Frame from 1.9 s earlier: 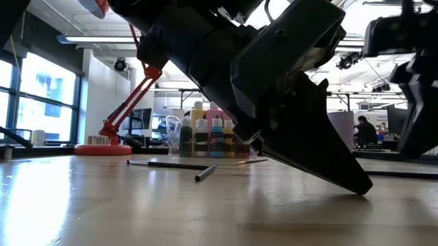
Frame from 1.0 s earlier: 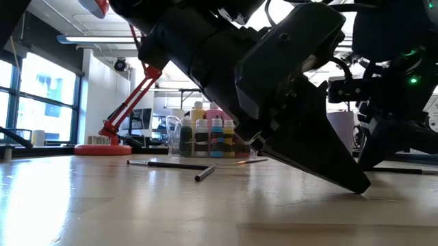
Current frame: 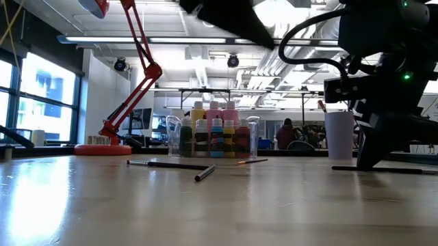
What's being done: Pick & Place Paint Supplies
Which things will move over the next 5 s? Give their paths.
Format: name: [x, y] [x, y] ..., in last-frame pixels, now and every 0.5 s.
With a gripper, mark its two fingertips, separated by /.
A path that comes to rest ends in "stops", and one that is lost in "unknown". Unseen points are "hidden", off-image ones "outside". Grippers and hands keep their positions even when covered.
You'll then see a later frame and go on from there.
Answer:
robot's left gripper: [277, 44]/[277, 44] [224, 107]/[224, 107] [183, 89]/[183, 89] [166, 80]/[166, 80] [163, 88]/[163, 88] stops
robot's right gripper: [363, 177]/[363, 177] [360, 169]/[360, 169] [348, 154]/[348, 154] [340, 150]/[340, 150] [426, 119]/[425, 119] outside outside/[437, 159] outside outside outside outside

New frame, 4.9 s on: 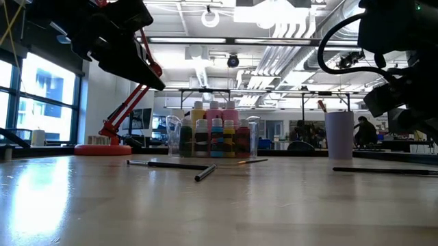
black paintbrush: [391, 171] [367, 131] [326, 94] [318, 85] [302, 70] [281, 53] [267, 42] [261, 36] [259, 36] [259, 37] [264, 39]
robot's left gripper: [162, 88]/[162, 88] [162, 88]/[162, 88] [166, 82]/[166, 82] [192, 40]/[192, 31] [222, 42]/[224, 29] [226, 35]/[229, 17] [224, 50]/[229, 32] [243, 39]/[247, 20] [244, 38]/[248, 18] [248, 49]/[252, 29] [253, 45]/[258, 24]
robot's right gripper: outside [423, 142]/[423, 142] [362, 114]/[362, 114] [359, 110]/[359, 110] [325, 102]/[325, 102] [302, 76]/[302, 76] [295, 65]/[295, 65] [286, 63]/[286, 63] stops

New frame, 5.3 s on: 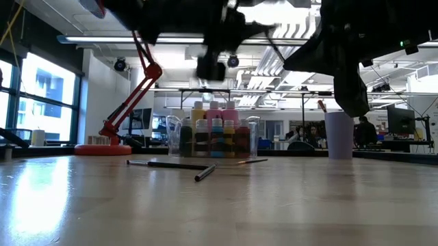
black paintbrush: [269, 40] [268, 38] [267, 40] [265, 43] [262, 42] [256, 30] [250, 18] hidden hidden [205, 38] [208, 39]
robot's left gripper: [276, 29]/[281, 5] [277, 33]/[283, 8] [276, 39]/[281, 21] [274, 44]/[275, 40] [271, 43]/[272, 40] [266, 41]/[267, 38] [263, 33]/[263, 32] outside outside [212, 32]/[212, 32] [214, 45]/[214, 45]
robot's right gripper: [285, 65]/[285, 65] [287, 66]/[287, 66] [289, 67]/[289, 66] [290, 65]/[290, 65] [292, 58]/[292, 58] [304, 19]/[304, 19] [308, 9]/[310, 2] [311, 17]/[314, 11] outside [300, 26]/[298, 29] [294, 33]/[293, 37]

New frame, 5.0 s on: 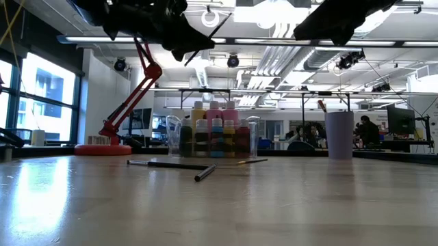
black paintbrush: [208, 39] [209, 37] [209, 37] [209, 37] [209, 37] [210, 35] [210, 32] [213, 33] [218, 37] stops
robot's left gripper: [214, 45]/[214, 45] [215, 44]/[215, 43] [215, 43]/[215, 43] [215, 43]/[215, 43] [215, 43]/[215, 43] [217, 38]/[217, 38] [217, 38]/[217, 38] [217, 38]/[217, 37] [225, 43]/[225, 42] stops
robot's right gripper: [294, 33]/[293, 37] [278, 19]/[279, 25] [262, 45]/[265, 49] [251, 20]/[251, 26] [249, 6]/[249, 19] [237, 2]/[238, 15] [235, 5]/[237, 17] [228, 6]/[230, 19] [223, 8]/[225, 18] [224, 14]/[225, 16] [225, 17]/[225, 17]

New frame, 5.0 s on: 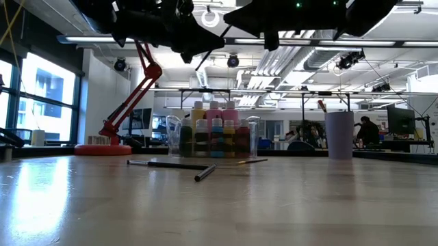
black paintbrush: [219, 40] [236, 45] [279, 49] [319, 59] [324, 78] [329, 98] [333, 115] [332, 122] [331, 128] stops
robot's left gripper: [224, 45]/[224, 43] [226, 41]/[226, 36] [226, 39]/[226, 30] [224, 45]/[224, 36] [223, 49]/[223, 40] [223, 51]/[222, 42] [222, 52]/[222, 44] [222, 53]/[222, 45] [221, 52]/[221, 44] [187, 54]/[184, 45] [196, 67]/[195, 56]
robot's right gripper: [225, 17]/[225, 17] [232, 22]/[232, 22] [274, 32]/[274, 32] [319, 40]/[319, 40] [334, 70]/[334, 70] [326, 95]/[326, 95] [324, 102]/[327, 101] [313, 89]/[320, 87] [318, 60]/[324, 59] [300, 17]/[298, 25] [293, 35]/[291, 42]

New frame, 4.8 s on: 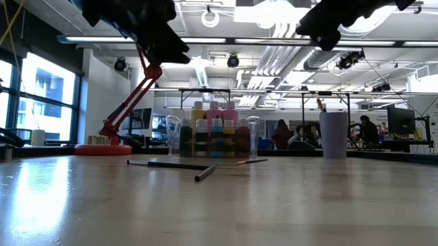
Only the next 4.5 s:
robot's left gripper: [188, 63]/[187, 52] [197, 81]/[196, 71] [198, 80]/[196, 73] [170, 79]/[169, 73] [148, 86]/[144, 80] stops
robot's right gripper: [298, 23]/[295, 31] [281, 44]/[281, 51] [255, 39]/[256, 45] [252, 41]/[253, 48] [251, 45]/[253, 51] [250, 42]/[252, 48] [250, 42]/[252, 48] [250, 42]/[252, 48] [251, 34]/[250, 40] [247, 22]/[246, 25]

